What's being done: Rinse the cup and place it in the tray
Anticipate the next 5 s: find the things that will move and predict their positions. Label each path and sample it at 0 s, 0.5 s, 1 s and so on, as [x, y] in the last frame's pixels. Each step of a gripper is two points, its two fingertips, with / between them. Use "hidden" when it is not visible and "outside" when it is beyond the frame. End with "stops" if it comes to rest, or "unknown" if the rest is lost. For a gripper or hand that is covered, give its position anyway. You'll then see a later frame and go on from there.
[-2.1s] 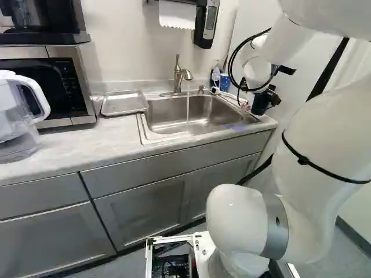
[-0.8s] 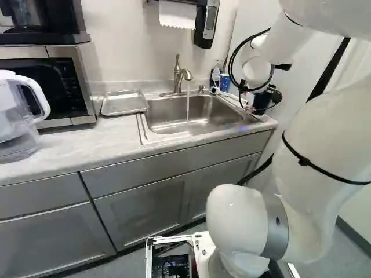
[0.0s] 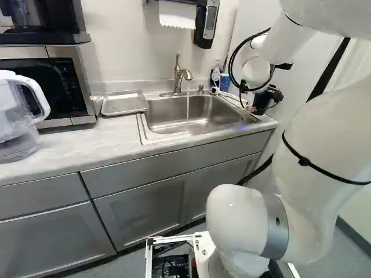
dark teal cup: [261, 103] [260, 102] [258, 101] [253, 95] [247, 90] [238, 87] [234, 87] [230, 88] [224, 90] [219, 92] [215, 95]
robot gripper: [251, 94]/[277, 97] [252, 94]/[272, 97] [252, 93]/[268, 96] [247, 88]/[263, 90] [241, 83]/[257, 85] [231, 79]/[247, 82] [227, 80]/[244, 82] [223, 81]/[239, 83] [218, 82]/[234, 85] [213, 84]/[229, 87] [208, 87]/[224, 91]

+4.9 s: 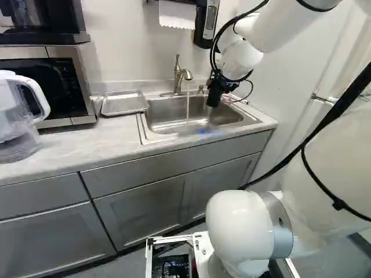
dark teal cup: [216, 94] [211, 99] [205, 103] [198, 104] [197, 105] [196, 105] [196, 104] [191, 103] stops
robot gripper: [209, 86]/[225, 90] [205, 91]/[220, 94] [198, 95]/[213, 97] [190, 97]/[206, 97] [189, 97]/[206, 97] [188, 98]/[205, 97] [188, 97]/[204, 96] [183, 96]/[199, 95] stops

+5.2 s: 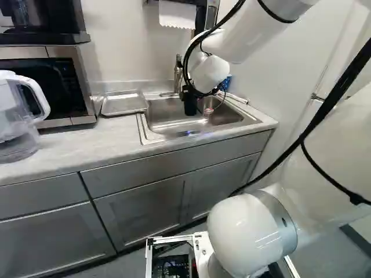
dark teal cup: [190, 102] [190, 102] [190, 102] [190, 102] [190, 102] [190, 102] [190, 102] [190, 102] [189, 102] [186, 102] [180, 101]
robot gripper: [181, 96]/[198, 94] [181, 96]/[198, 94] [181, 96]/[198, 94] [181, 96]/[198, 94] [181, 96]/[198, 94] [181, 96]/[198, 94] [181, 96]/[198, 94] [181, 96]/[198, 94] [180, 96]/[196, 94] [177, 96]/[193, 93] [171, 96]/[187, 92]

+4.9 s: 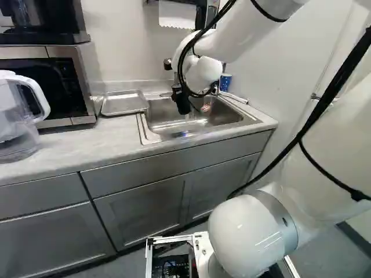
dark teal cup: [181, 101] [175, 100] [168, 98] [162, 96] [160, 91] [159, 85] [159, 83] [159, 83] [158, 83] stops
robot gripper: [173, 97]/[188, 92] [166, 95]/[182, 92] [159, 93]/[176, 91] [153, 90]/[170, 90] [152, 84]/[169, 84] [151, 78]/[168, 79] [151, 76]/[168, 77] [151, 76]/[168, 77] [152, 74]/[168, 80] [153, 73]/[167, 82] [154, 72]/[166, 84]

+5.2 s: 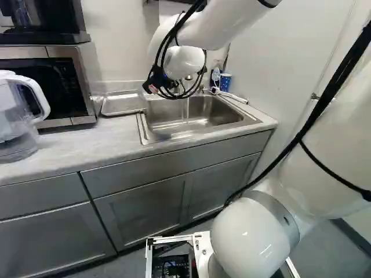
robot gripper: [155, 71]/[166, 85] [157, 70]/[164, 86] [160, 70]/[162, 87] [162, 70]/[160, 87] [162, 71]/[159, 87] [162, 71]/[159, 87] [162, 71]/[159, 87] [162, 71]/[159, 87] [162, 70]/[160, 87] [160, 70]/[162, 87] [157, 70]/[164, 86]

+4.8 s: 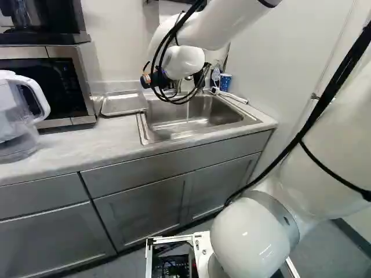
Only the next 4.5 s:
dark teal cup: [155, 80] [155, 81] [156, 82] [157, 83] [158, 83] [154, 83] [147, 82] [137, 81] [130, 81] [127, 82]
robot gripper: [158, 70]/[163, 86] [156, 71]/[165, 85] [154, 72]/[166, 84] [153, 73]/[167, 82] [152, 74]/[168, 80] [147, 74]/[163, 79] [140, 73]/[157, 78] [129, 72]/[146, 76] [121, 72]/[139, 75] [118, 74]/[136, 75]

